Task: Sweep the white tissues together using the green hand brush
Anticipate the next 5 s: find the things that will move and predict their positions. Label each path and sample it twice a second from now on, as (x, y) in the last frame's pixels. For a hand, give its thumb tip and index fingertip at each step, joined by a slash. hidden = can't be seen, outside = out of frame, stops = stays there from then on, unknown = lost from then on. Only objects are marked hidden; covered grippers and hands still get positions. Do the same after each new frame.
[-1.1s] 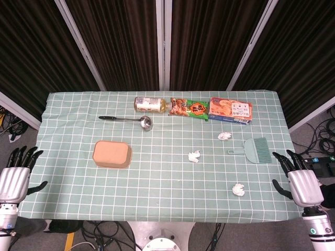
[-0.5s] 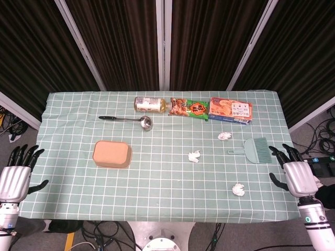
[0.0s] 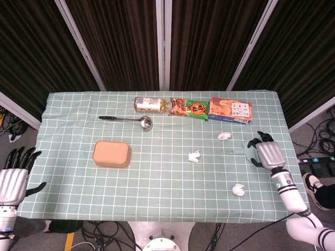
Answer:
green hand brush: (252, 151) (252, 151) (252, 151) (252, 149) (242, 140) (226, 134) (210, 140) (201, 150) (221, 161) (237, 176) (239, 183)
crumpled white tissue: (225, 136) (225, 136) (225, 136) (225, 136) (225, 136) (225, 136) hidden (193, 149) stops
crumpled white tissue: (194, 156) (194, 156) (194, 156) (194, 156) (194, 156) (194, 156) (194, 157) (190, 162) stops
left robot hand: (46, 183)/(41, 152) (46, 184)/(41, 153) (47, 185)/(41, 154) (47, 186)/(41, 155) (47, 186)/(42, 154) (45, 187)/(40, 155) (45, 187)/(40, 155) (46, 187)/(41, 155) (50, 185)/(46, 152) (53, 183)/(50, 151) (54, 183)/(51, 151)
right robot hand: (251, 159)/(248, 146) (238, 155)/(235, 145) (236, 155)/(233, 147) (236, 153)/(233, 147) (229, 142)/(227, 135) (214, 133)/(213, 127) (199, 140)/(197, 134) (192, 151)/(189, 144) (213, 160)/(212, 153) (230, 172)/(230, 166) (232, 178)/(233, 172)

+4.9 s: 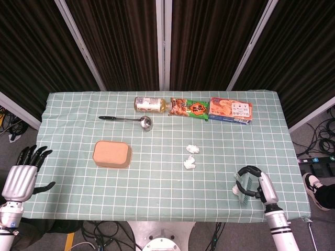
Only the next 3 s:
green hand brush: (243, 187) (222, 168) (198, 156) (196, 149) (241, 147) (241, 157) (243, 158)
crumpled white tissue: (189, 163) (189, 163) (188, 163) (181, 162) stops
crumpled white tissue: (238, 190) (219, 177) (196, 164) (191, 162) stops
left robot hand: (55, 183)/(52, 151) (52, 185)/(48, 152) (50, 186)/(46, 153) (49, 185)/(44, 153) (52, 185)/(49, 153) (52, 186)/(48, 154) (54, 183)/(51, 151)
right robot hand: (237, 181)/(237, 175) (214, 165)/(214, 158) (188, 153)/(188, 146) (186, 148)/(187, 141) (228, 150)/(227, 143) (229, 160)/(228, 154) (250, 156)/(245, 131)

